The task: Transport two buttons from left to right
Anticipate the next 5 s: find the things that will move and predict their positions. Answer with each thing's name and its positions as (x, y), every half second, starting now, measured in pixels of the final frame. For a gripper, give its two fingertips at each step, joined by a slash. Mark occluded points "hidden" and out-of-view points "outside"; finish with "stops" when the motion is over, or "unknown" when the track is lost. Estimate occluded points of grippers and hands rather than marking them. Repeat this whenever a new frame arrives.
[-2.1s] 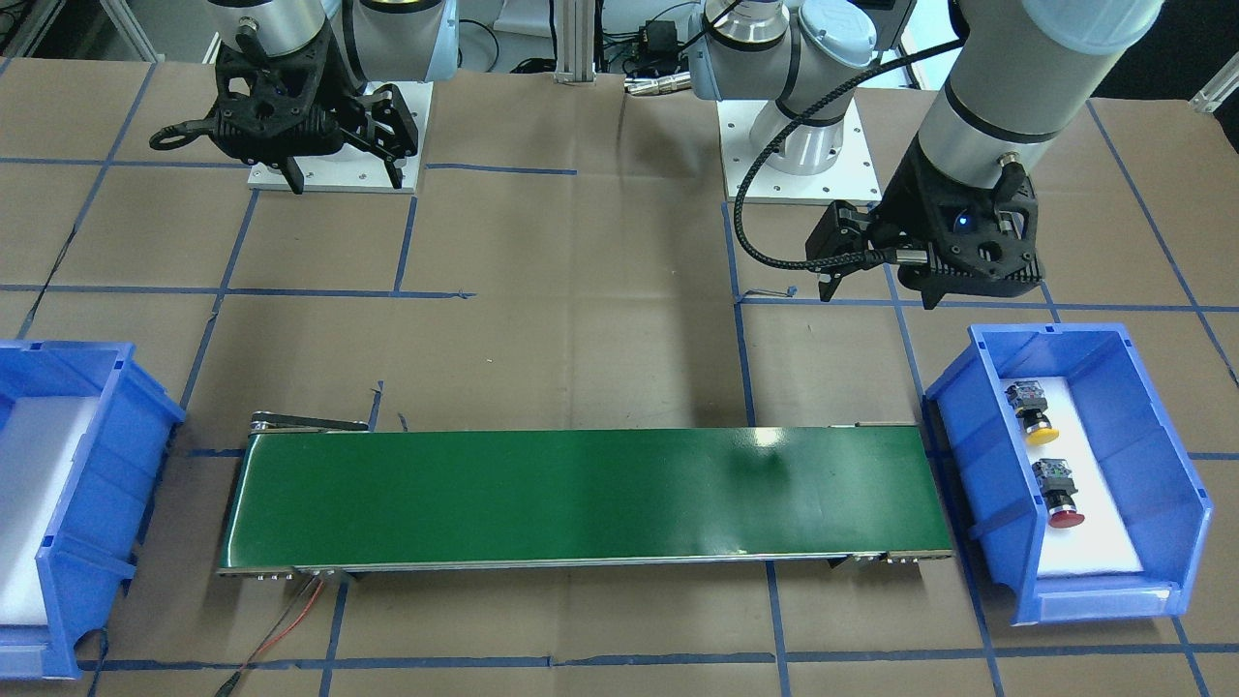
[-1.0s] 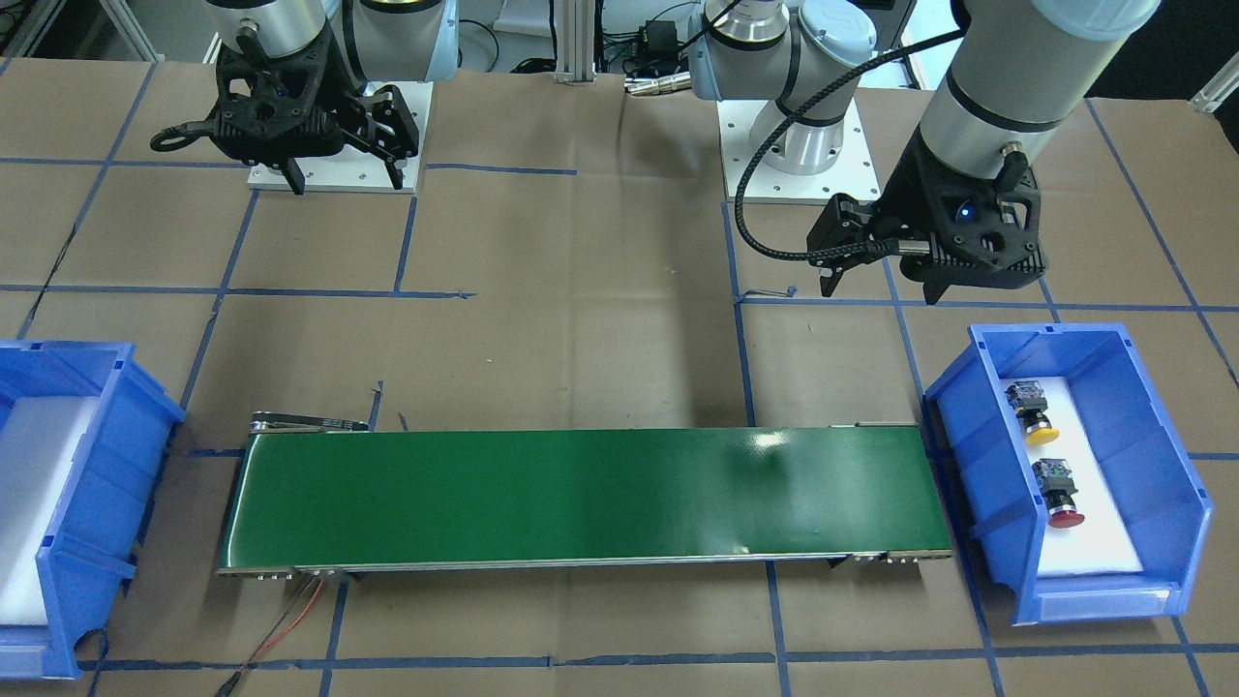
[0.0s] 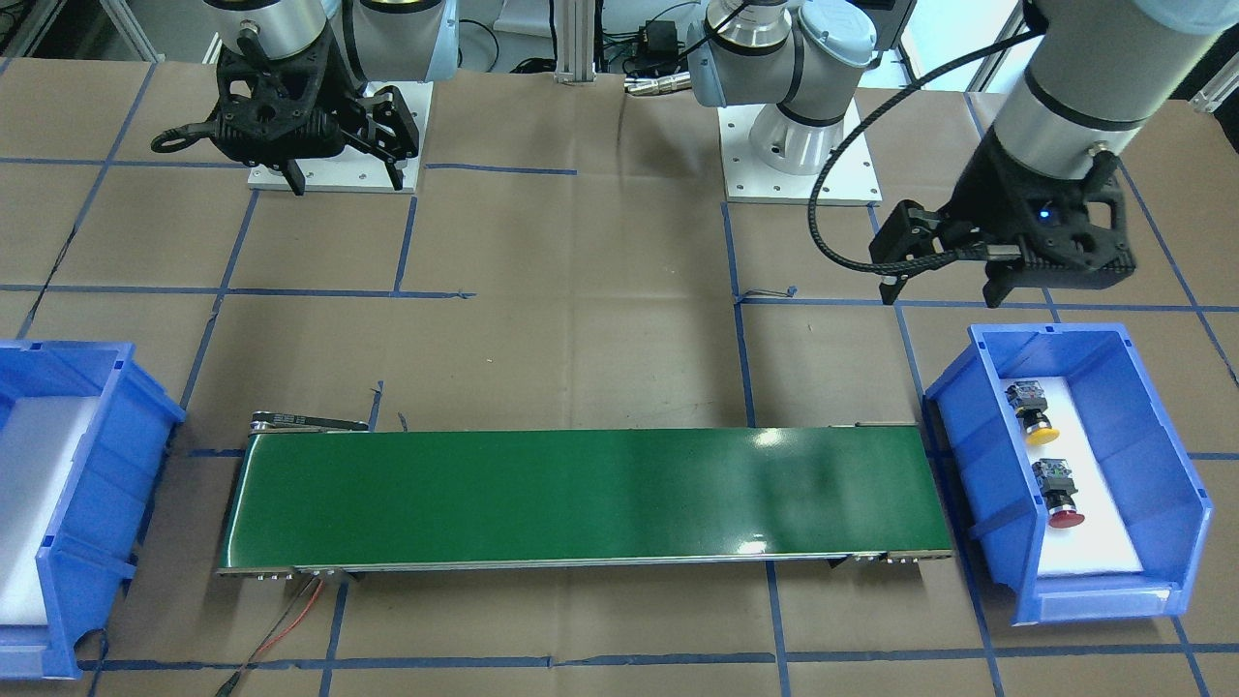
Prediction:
robot's left gripper: (981, 301)/(887, 298) (1103, 298)/(1012, 299) (1204, 294)/(1121, 295) (1183, 338)/(1108, 340) (1136, 357)/(1065, 359) (1100, 385)/(1031, 382) (1069, 402)/(1004, 398) (1063, 408)/(999, 405) (1058, 409)/(998, 408) (1042, 412)/(1015, 412) (1074, 409)/(1046, 409)

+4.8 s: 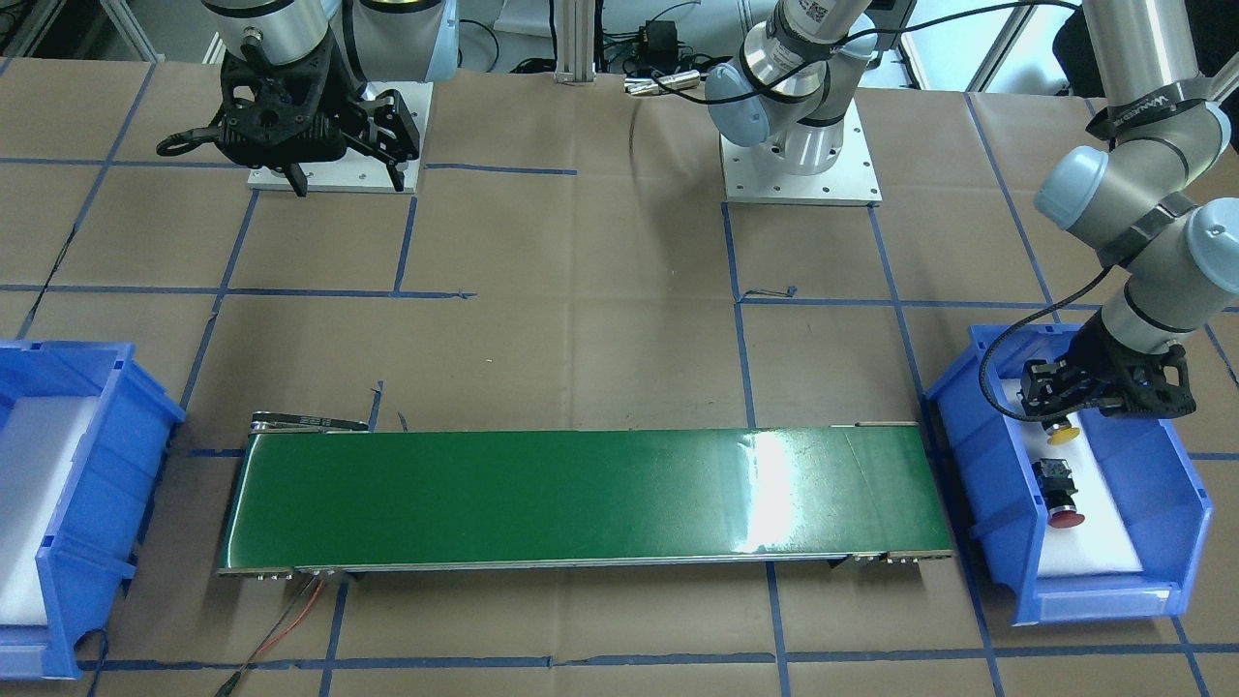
yellow push button: (1051, 410) (1054, 418) (1057, 425) (1061, 433) (988, 462) (907, 493) (853, 512) (847, 510) (841, 508) (824, 507) (804, 507)
robot's left gripper: (1055, 411)/(1028, 411) (1117, 397)/(1087, 397) (1165, 394)/(1130, 393) (1076, 427)/(1038, 426) (950, 456)/(916, 455) (888, 491)/(855, 489) (880, 504)/(847, 501) (885, 501)/(842, 497) (946, 487)/(861, 481) (1003, 454)/(907, 447) (1103, 460)/(1006, 455)

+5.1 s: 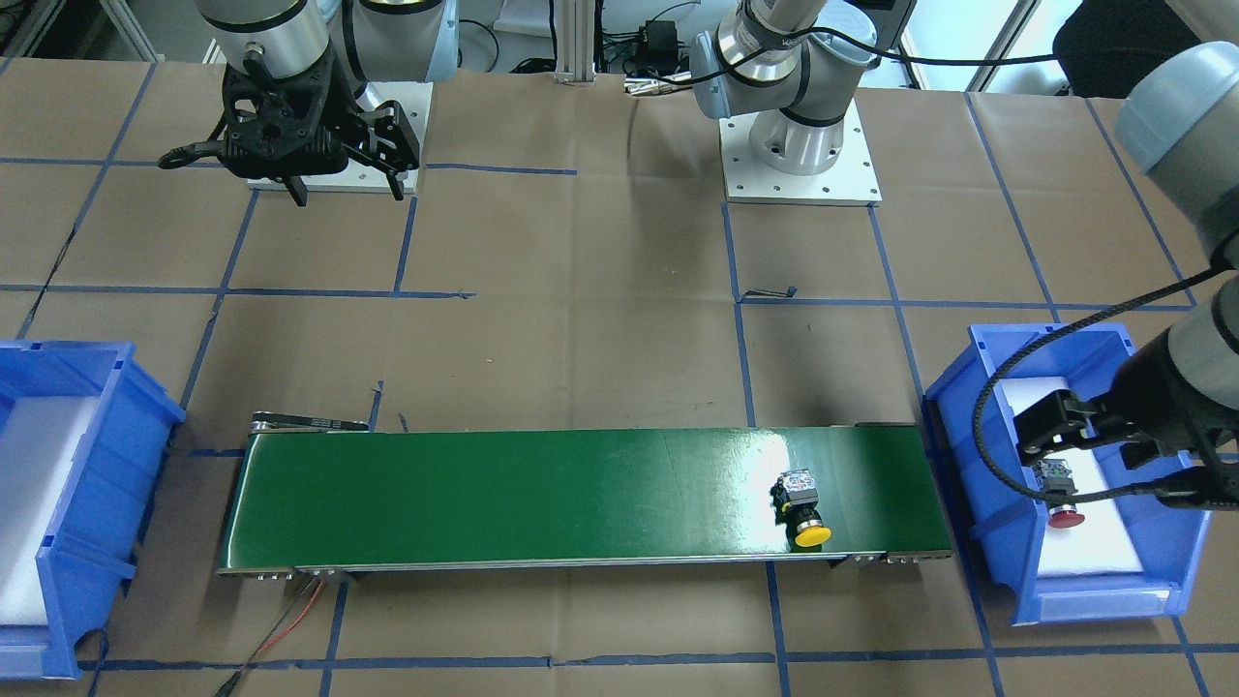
yellow push button: (802, 507) (783, 508) (765, 509) (746, 509) (728, 510) (709, 511) (691, 511) (673, 511) (653, 512) (632, 513) (613, 513)
red push button: (1057, 492) (1057, 492) (1057, 492) (1057, 492) (1057, 492) (1057, 492) (1057, 492) (1056, 492) (1067, 487) (1104, 470) (1145, 445)
robot's left gripper: (1120, 459)/(1024, 456) (1211, 449)/(1121, 448) (1204, 463)/(1121, 462) (1159, 485)/(1081, 483) (1124, 495)/(1050, 494) (1107, 513)/(1036, 511) (1100, 516)/(1030, 515) (1087, 510)/(1023, 511) (1067, 505)/(1042, 506) (1110, 489)/(1085, 490) (1176, 459)/(1149, 461)
robot's right gripper: (396, 195)/(307, 199) (392, 196)/(302, 199) (393, 202)/(303, 205) (394, 209)/(304, 213) (396, 213)/(307, 217) (398, 217)/(309, 221) (398, 218)/(310, 223) (399, 218)/(310, 223) (399, 218)/(310, 223) (398, 239)/(307, 245) (405, 294)/(316, 301)

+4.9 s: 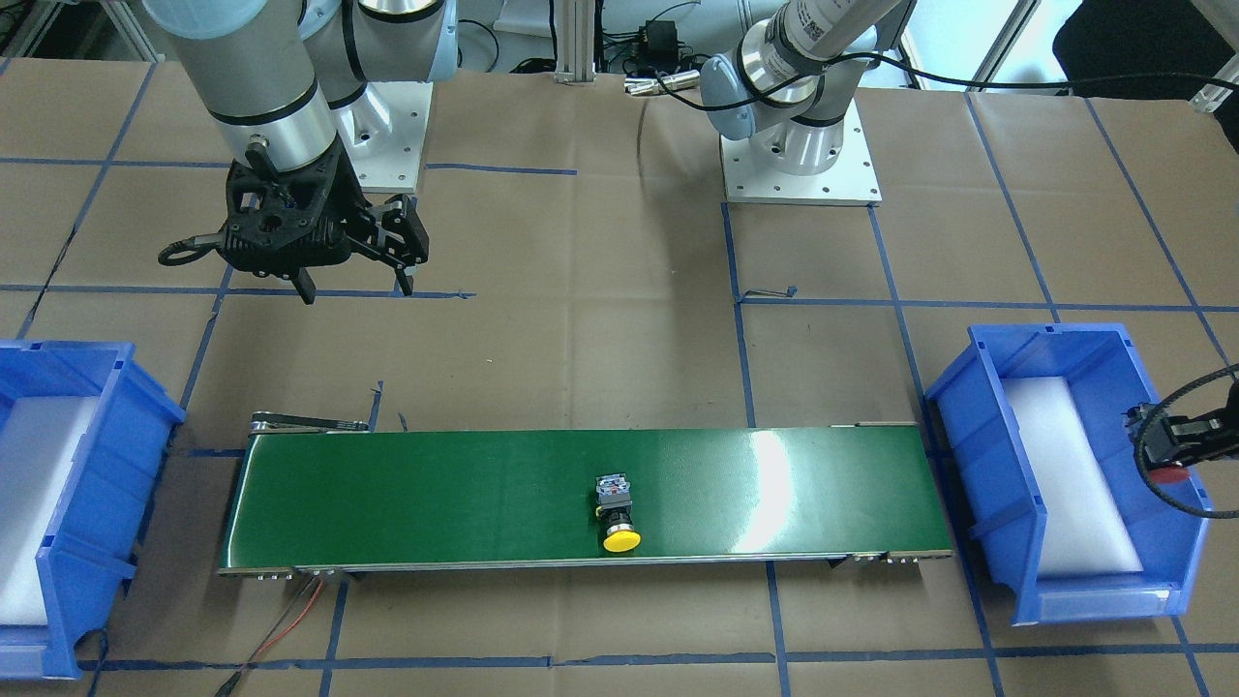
yellow push button: (616, 513) (596, 514) (576, 515) (556, 515) (535, 515) (514, 516) (494, 517) (473, 517) (453, 517) (431, 518) (410, 518)
red push button: (1156, 443) (1081, 456) (1006, 468) (947, 478) (906, 486) (886, 486) (870, 484) (852, 484) (834, 484) (815, 485) (796, 485)
robot's left gripper: (1167, 462)/(1140, 464) (1174, 462)/(1146, 464) (1052, 485)/(1022, 488) (948, 484)/(919, 488) (914, 501)/(887, 505) (898, 502)/(872, 506) (904, 487)/(848, 500) (955, 483)/(880, 501) (964, 431)/(879, 443) (951, 372)/(858, 372) (948, 353)/(856, 352)
robot's right gripper: (405, 289)/(315, 296) (406, 310)/(316, 317) (408, 352)/(319, 358) (409, 373)/(321, 375) (409, 381)/(322, 383) (415, 409)/(330, 411) (418, 410)/(333, 413) (420, 413)/(335, 416) (425, 428)/(342, 432) (436, 468)/(354, 473) (438, 511)/(356, 516)

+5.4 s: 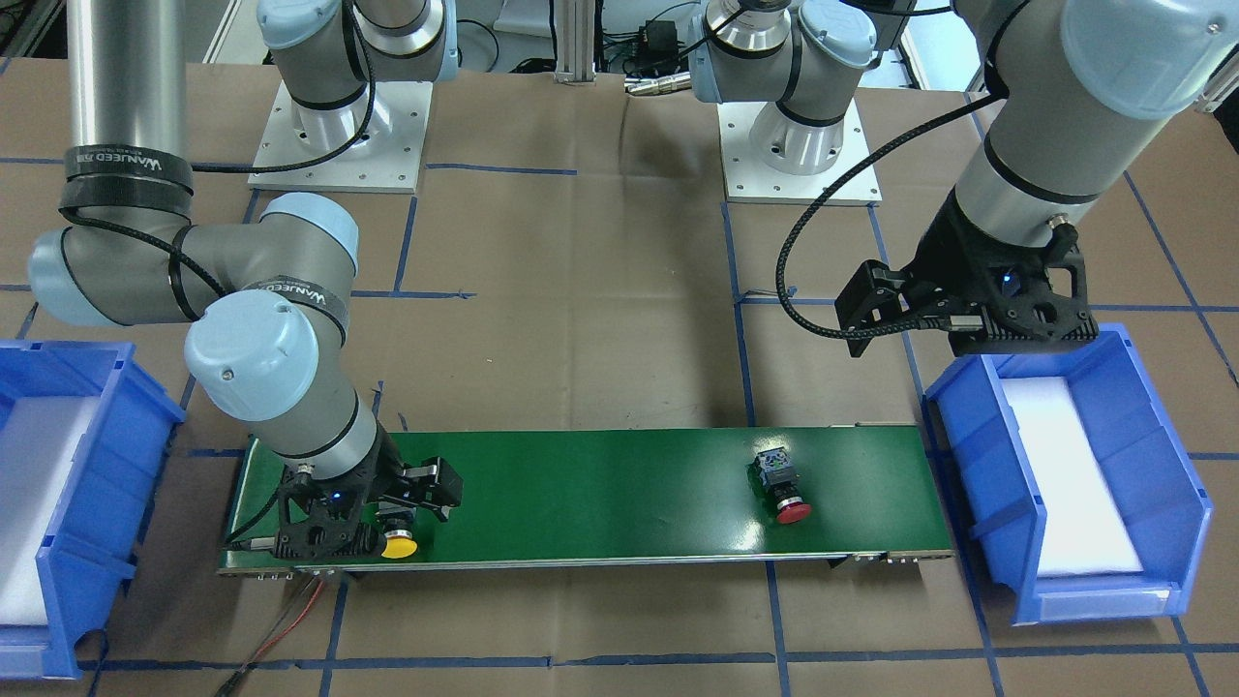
yellow push button: (395, 519) (377, 519) (297, 505) (173, 482) (111, 469) (56, 457) (8, 446) (28, 450) (49, 455) stops
red push button: (782, 486) (763, 486) (743, 487) (724, 488) (705, 489) (686, 489) (666, 490) (647, 490) (628, 490) (609, 490) (589, 491)
robot's left gripper: (949, 349)/(856, 350) (930, 342)/(838, 345) (927, 339)/(834, 340) (927, 324)/(833, 325) stops
robot's right gripper: (439, 512)/(359, 515) (418, 502)/(343, 502) (380, 467)/(347, 466) (245, 440)/(208, 439) (33, 419)/outside (5, 404)/outside (41, 412)/(8, 414) (84, 419)/(53, 421) (89, 423)/(56, 425) (86, 425)/(22, 429) (12, 426)/outside

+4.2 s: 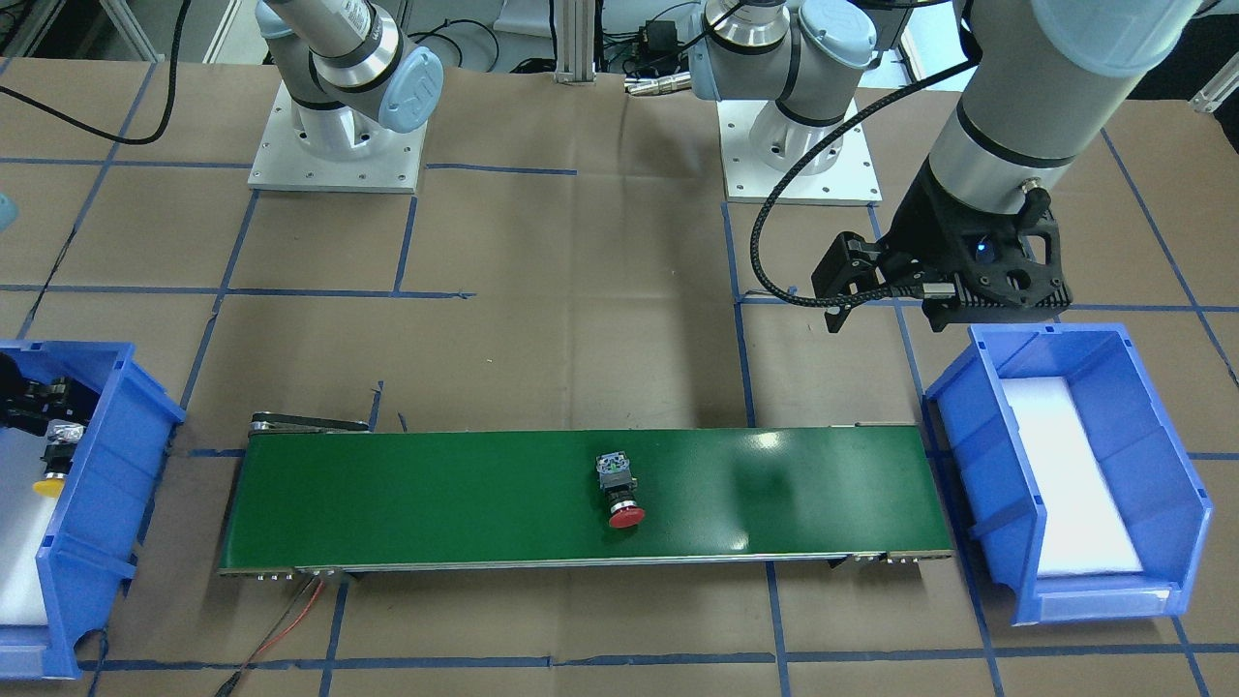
red push button: (619, 490) (600, 491) (580, 491) (560, 492) (540, 492) (520, 492) (502, 492) (484, 492) (466, 493) (449, 493) (432, 494)
robot's right gripper: (96, 423)/(41, 426) (55, 430)/outside (1, 411)/outside (83, 386)/outside (310, 381)/(209, 373) (379, 382)/(285, 372) (375, 395)/(283, 385) (384, 412)/(295, 401) (394, 448)/(310, 438) (402, 470)/(321, 460) (425, 480)/(347, 471)

